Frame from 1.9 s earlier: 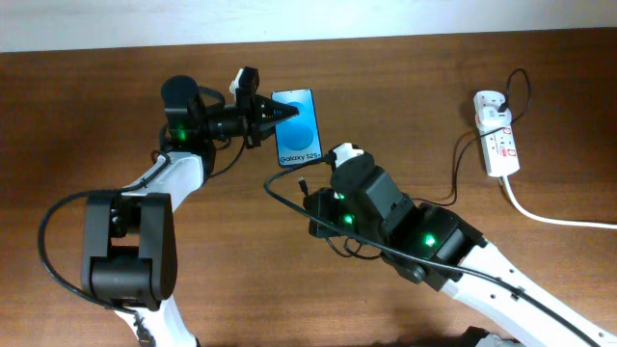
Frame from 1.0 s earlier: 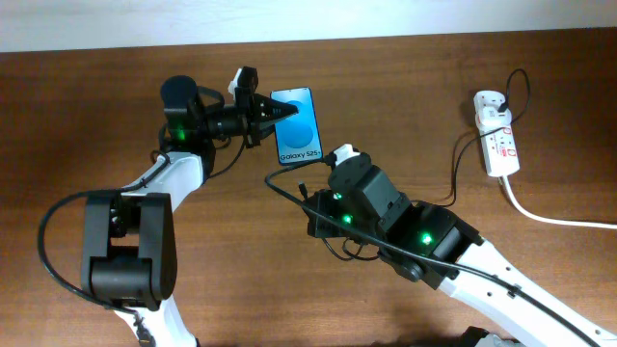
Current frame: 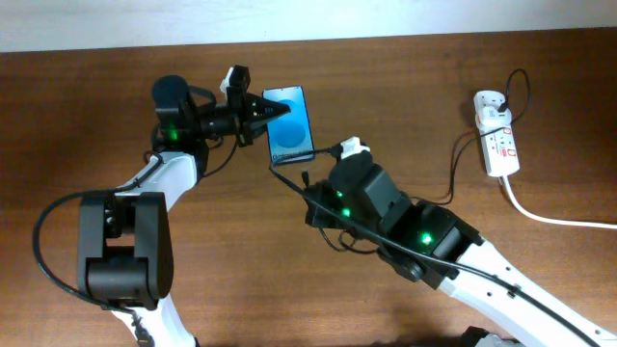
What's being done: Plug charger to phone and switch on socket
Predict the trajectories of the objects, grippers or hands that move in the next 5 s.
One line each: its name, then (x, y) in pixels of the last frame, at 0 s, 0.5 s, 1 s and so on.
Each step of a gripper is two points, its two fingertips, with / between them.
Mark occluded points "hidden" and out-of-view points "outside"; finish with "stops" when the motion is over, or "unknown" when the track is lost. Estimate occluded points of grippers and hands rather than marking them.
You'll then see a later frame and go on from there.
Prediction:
blue-screen Galaxy smartphone: (288, 124) (289, 128) (276, 123) (274, 122) (276, 122) (277, 123) (278, 123) (281, 120) (280, 108) (283, 125) (369, 124)
black charging cable: (424, 200) (415, 197) (415, 197) (415, 195) (415, 195) (415, 195) (415, 195) (415, 195) (415, 191) (409, 195) (444, 202)
robot's left gripper: (289, 111)/(288, 110) (289, 114)/(289, 113) (272, 108)/(272, 107) (274, 109)/(274, 108) (275, 109)/(275, 108) (278, 110)/(278, 109) (278, 109)/(278, 108) (284, 107)/(284, 107) (282, 95)/(282, 94) (287, 110)/(287, 110) (406, 117)/(406, 117)
robot's right gripper: (305, 195)/(305, 195) (289, 187)/(289, 187) (286, 189)/(286, 189) (285, 189)/(285, 189) (283, 187)/(284, 187) (283, 187)/(284, 187) (285, 187)/(286, 187) (284, 186)/(285, 186) (287, 165)/(287, 165) (328, 188)/(363, 180) (459, 231)/(512, 238)

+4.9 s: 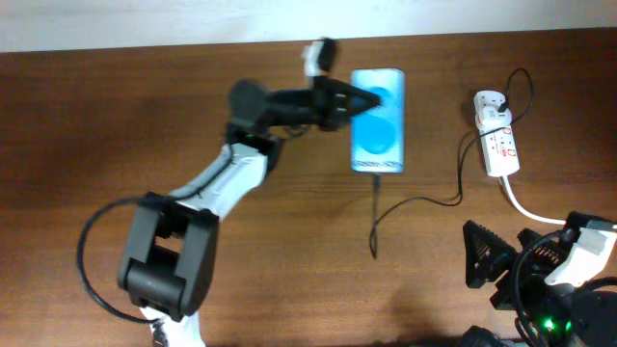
blue-screen Galaxy smartphone: (377, 120) (339, 136) (318, 151) (306, 166) (301, 173) stops
black charging cable: (447, 202) (432, 202) (424, 203) (420, 203) stops
robot's left gripper: (374, 101)/(374, 100) (324, 118)/(325, 117) (323, 154)/(324, 154) (299, 163)/(327, 148) (234, 133)/(275, 125) (106, 113)/(171, 95) (38, 153)/(115, 124) (33, 159)/(111, 129) (34, 160)/(111, 130) (33, 162)/(111, 132) (30, 165)/(109, 134)
robot's right gripper: (456, 232)/(509, 237) (464, 232)/(516, 246) (412, 194)/(466, 216) (466, 177)/(505, 218) (541, 165)/(545, 170) (513, 122)/(513, 122) (513, 122)/(513, 123) (512, 124)/(512, 124) (513, 122)/(513, 122) (507, 127)/(507, 127) (513, 122)/(513, 122)

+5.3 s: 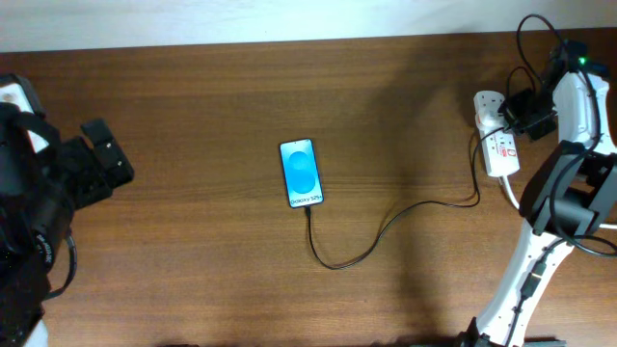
robot's left gripper: (31, 168)/(110, 138) outside/(77, 281) (118, 222)/(176, 212) (137, 212)/(185, 199) (153, 245)/(198, 229) (146, 239)/(192, 223) (143, 229)/(189, 214) stops
robot's right gripper: (509, 126)/(509, 126) outside outside outside outside outside outside (561, 244)/(596, 268) (495, 196)/(530, 215) (464, 203)/(511, 213) (455, 206)/(508, 209)

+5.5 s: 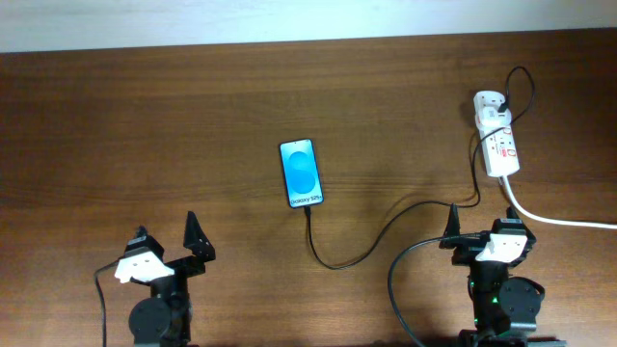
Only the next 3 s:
robot's left gripper: (143, 229)/(189, 214) (139, 228)/(190, 215) (153, 223)/(205, 219) stops

